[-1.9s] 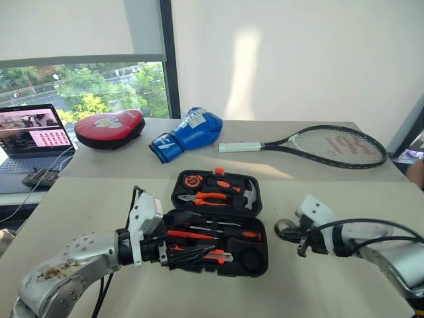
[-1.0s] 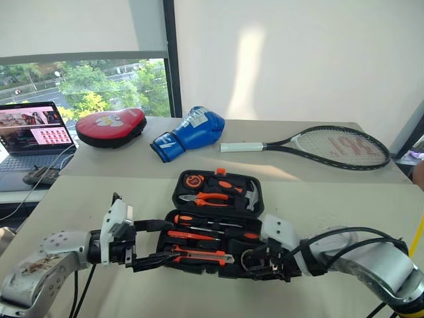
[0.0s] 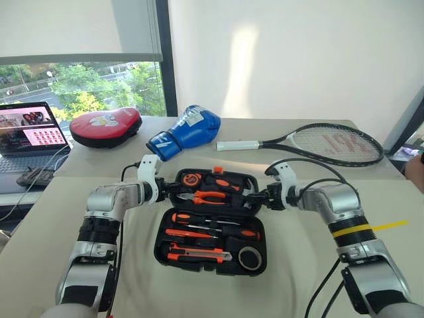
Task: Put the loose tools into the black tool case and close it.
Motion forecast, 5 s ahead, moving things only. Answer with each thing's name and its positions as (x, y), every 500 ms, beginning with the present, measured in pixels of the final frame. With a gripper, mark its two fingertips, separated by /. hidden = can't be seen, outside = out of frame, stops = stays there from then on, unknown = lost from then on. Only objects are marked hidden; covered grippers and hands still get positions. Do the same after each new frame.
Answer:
black tool case: (212, 224) (219, 213) (221, 206) (223, 205) (224, 203) (226, 202) (224, 218) (226, 240) (226, 234) (225, 217) (223, 203)
black tape roll: (250, 258) (251, 255) (252, 254) (255, 251) (257, 249) (259, 246) (258, 257) hidden hidden hidden hidden
left gripper: (193, 190)/(186, 186) (196, 182)/(193, 171) (192, 183)/(194, 161) (192, 183)/(194, 160) (192, 183)/(193, 160) (188, 183)/(188, 162) (176, 190)/(172, 180) (163, 192)/(150, 180) (168, 183)/(159, 176) (184, 181)/(179, 179) (202, 197)/(193, 193)
right gripper: (242, 199)/(248, 195) (262, 180)/(262, 172) (268, 182)/(262, 168) (270, 185)/(269, 175) (272, 188)/(275, 182) (274, 189)/(279, 185) (276, 205)/(279, 201) (285, 242)/(292, 233) (266, 254)/(272, 247) (250, 244)/(255, 240) (251, 228)/(257, 224)

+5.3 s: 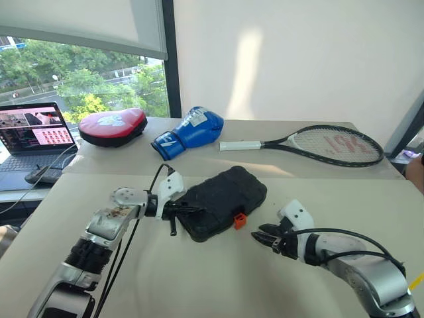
right gripper: (251, 233)/(258, 227) (243, 230)/(254, 223) (237, 228)/(248, 222) (232, 226)/(244, 221) (232, 227)/(244, 222) (232, 228)/(243, 223) (233, 229)/(244, 223) (234, 227)/(246, 218) (235, 223)/(246, 213) (237, 216)/(241, 213) (240, 225)/(244, 223)

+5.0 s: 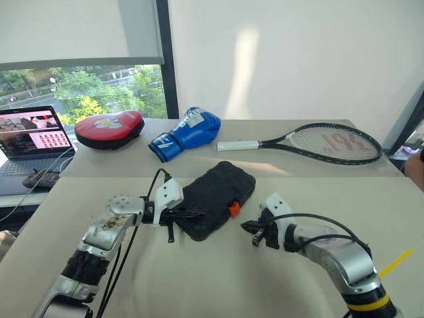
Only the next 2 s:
right gripper: (240, 225)/(244, 223) (232, 216)/(237, 213) (230, 217)/(234, 214) (227, 214)/(231, 210) (231, 213)/(235, 210)

